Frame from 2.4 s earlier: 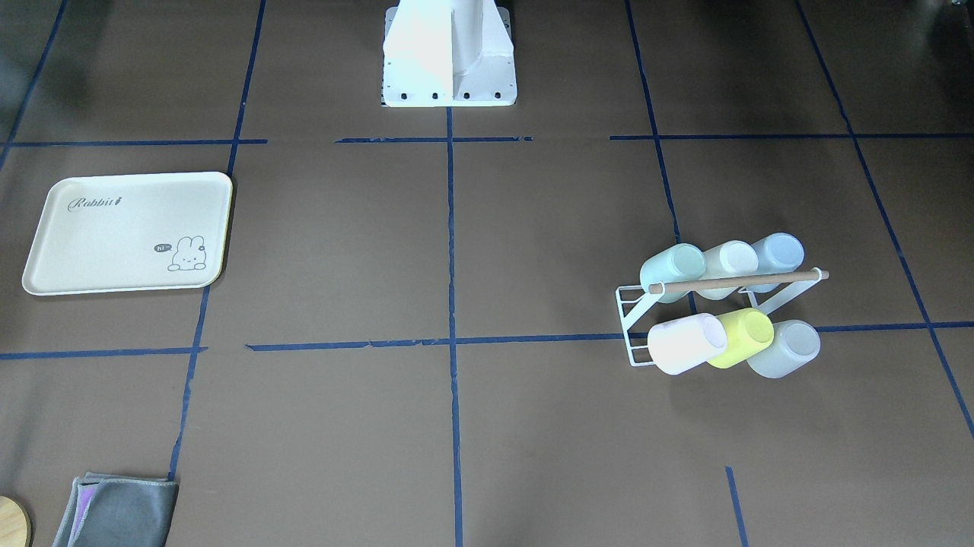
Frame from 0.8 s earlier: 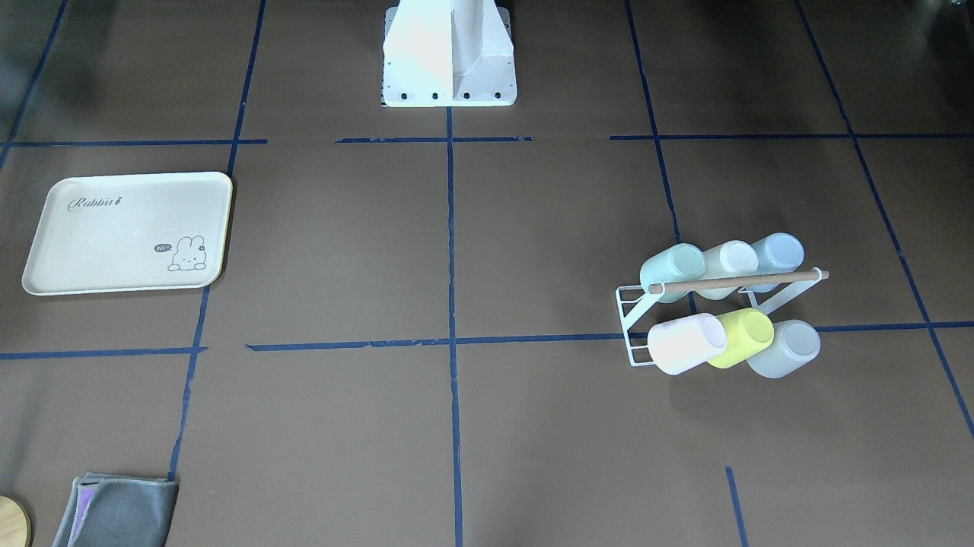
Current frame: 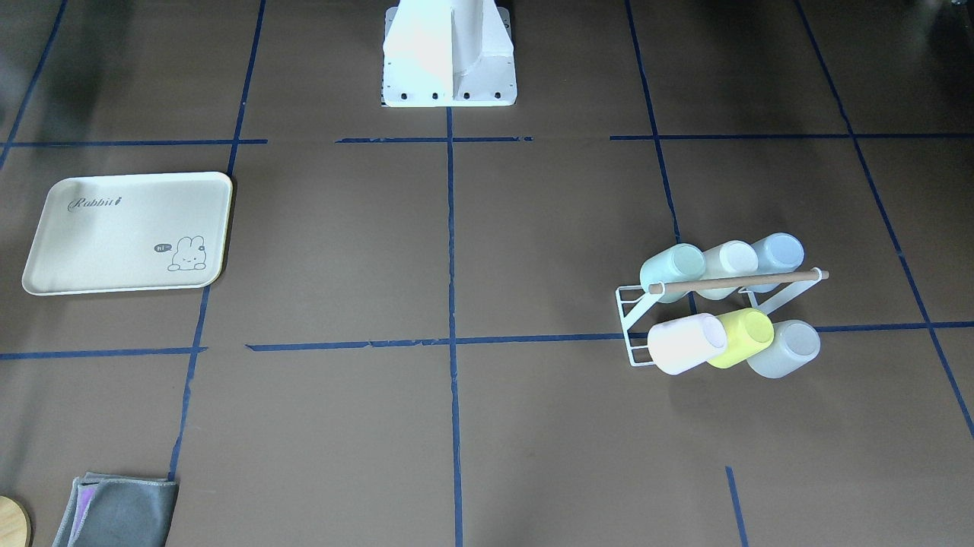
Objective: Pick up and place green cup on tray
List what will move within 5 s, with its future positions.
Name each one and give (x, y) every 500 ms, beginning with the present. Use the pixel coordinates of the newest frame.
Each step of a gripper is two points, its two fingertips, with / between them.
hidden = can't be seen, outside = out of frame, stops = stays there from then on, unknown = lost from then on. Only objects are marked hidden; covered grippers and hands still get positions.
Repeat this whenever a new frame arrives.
white rabbit tray: (129, 232) (129, 232) (129, 232) (129, 232) (132, 233) (136, 234) (139, 235) (180, 241) (233, 246) (309, 240) (384, 234)
robot's right gripper: outside (36, 227)/outside (62, 227)/(12, 228) (65, 228)/(17, 228) (55, 230)/(27, 230) (45, 230)/(42, 230) (50, 224)/(47, 224) (57, 220)/(55, 220) (149, 236)/(147, 236) (276, 235)/(273, 236) (330, 229)/(327, 230)

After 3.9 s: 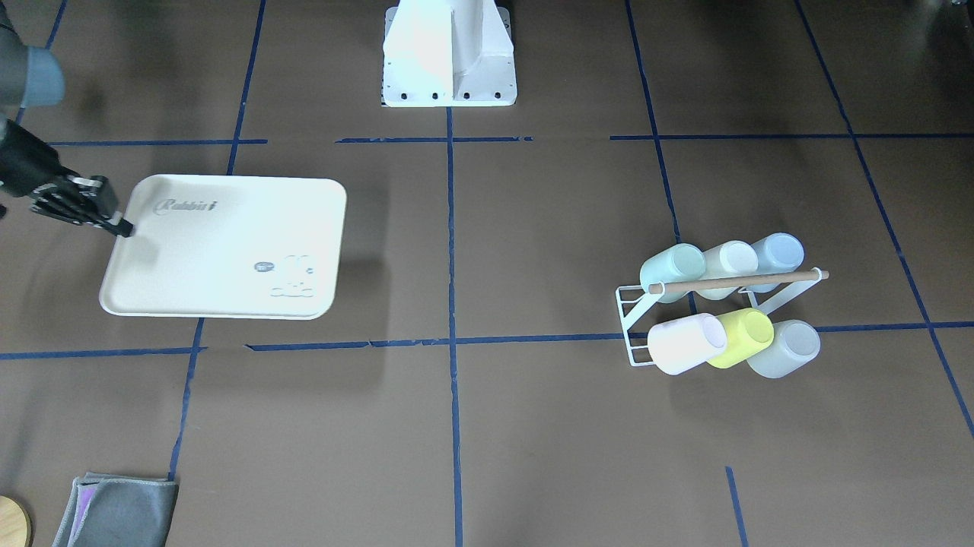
white rabbit tray: (225, 246) (301, 240) (376, 234) (439, 230) (446, 233) stops
robot's left gripper: outside outside outside outside outside outside outside outside outside/(933, 158) (971, 159)/(893, 138) (851, 170)/(828, 146)
robot's right gripper: (134, 235)/(132, 235) (267, 236)/(264, 237) (326, 230)/(323, 230) (353, 219)/(350, 220) (363, 216)/(361, 216) (372, 214)/(352, 218) (348, 214)/(300, 220) (274, 230)/(218, 228) (191, 242)/(125, 240) (100, 248)/(29, 249) (30, 242)/outside

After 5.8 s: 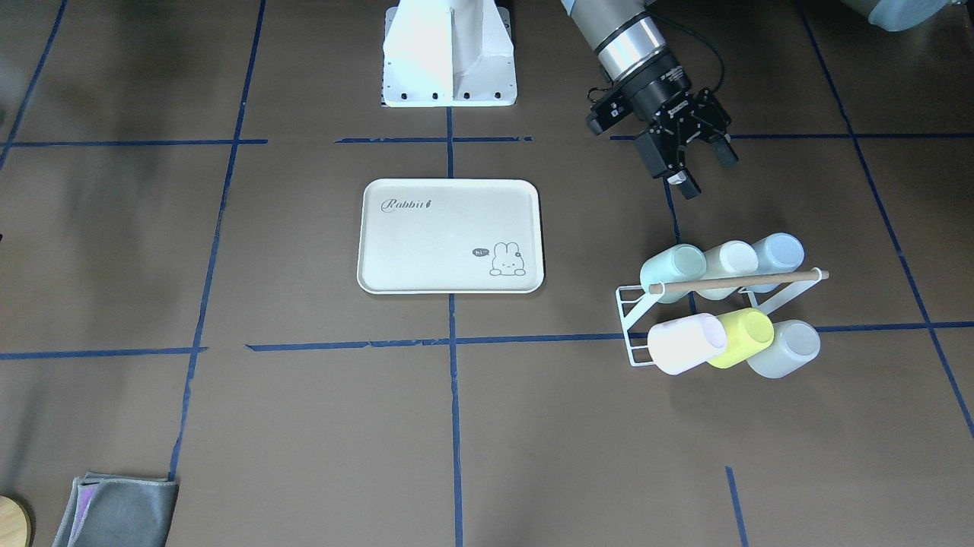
robot's left gripper: (699, 196)/(733, 166) (652, 217)/(694, 188) (645, 239)/(687, 209) (642, 262)/(684, 233) (656, 281)/(696, 251) (667, 293)/(707, 262) (667, 299)/(705, 270) (672, 299)/(702, 276) stops

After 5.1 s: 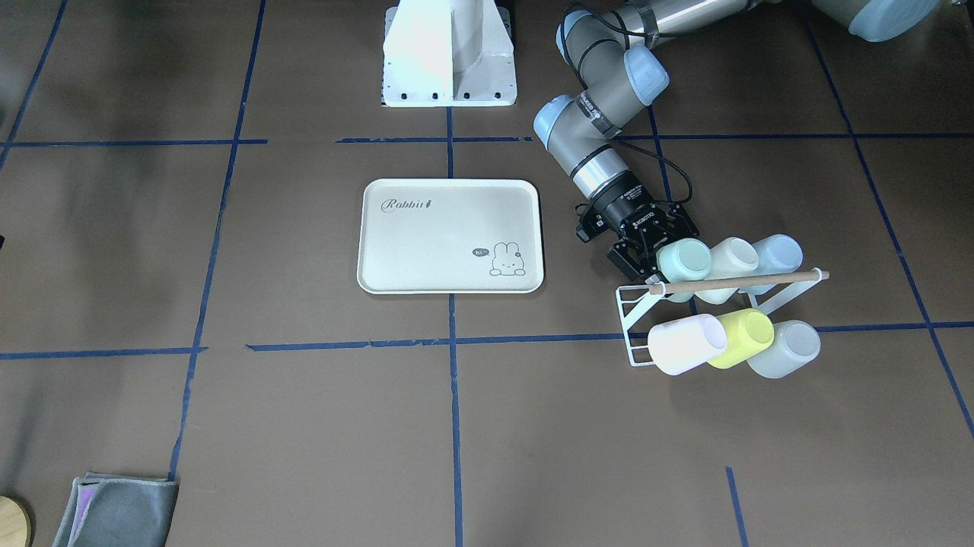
mint green cup: (682, 267) (683, 262) (684, 257) (690, 251) (701, 239) (714, 213) (726, 175) (713, 141) (638, 142) (562, 144) (511, 156)
robot's left gripper: (675, 295)/(703, 274) (675, 291)/(703, 271) (677, 285)/(706, 265) (678, 282)/(708, 263) (696, 267)/(726, 247) (706, 247)/(738, 229) (730, 203)/(753, 191) (713, 166)/(707, 160) (652, 157)/(626, 152) (571, 170)/(540, 159) (503, 186)/(471, 168)

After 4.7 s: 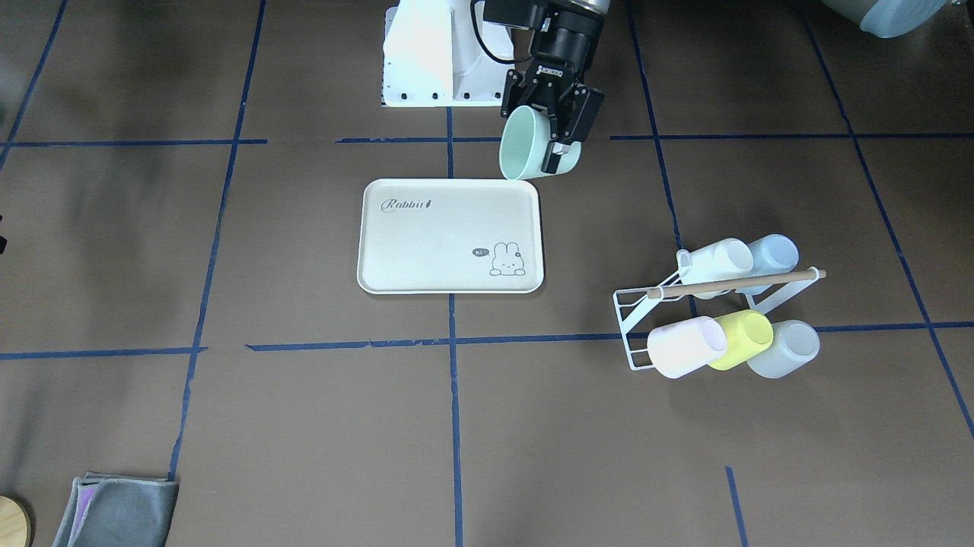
mint green cup: (539, 144) (499, 161) (467, 179) (455, 197) (452, 206) (449, 214) stops
robot's left gripper: (547, 173)/(515, 160) (491, 194)/(460, 175) (469, 207)/(439, 183) (456, 228)/(427, 202) (454, 237)/(426, 211) (454, 241)/(426, 216) (448, 244)/(420, 219) (449, 245)/(421, 219) (451, 245)/(421, 218) (452, 246)/(420, 217) (458, 246)/(418, 210)

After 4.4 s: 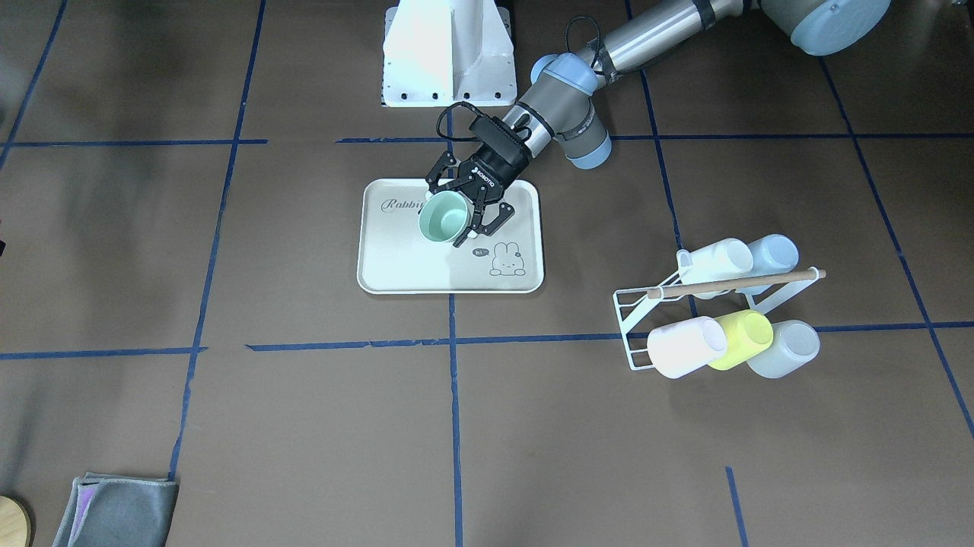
robot's left gripper: (451, 245)/(420, 217) (457, 246)/(418, 211) (458, 247)/(418, 211) (451, 241)/(410, 205) (440, 220)/(393, 183) (492, 221)/(436, 183) (690, 234)/(618, 198) (935, 226)/(855, 197) outside/(969, 200) outside outside
robot's right gripper: (0, 253)/outside (0, 253)/outside (0, 253)/outside (0, 253)/outside (1, 253)/outside (2, 256)/outside (2, 258)/outside outside outside outside outside

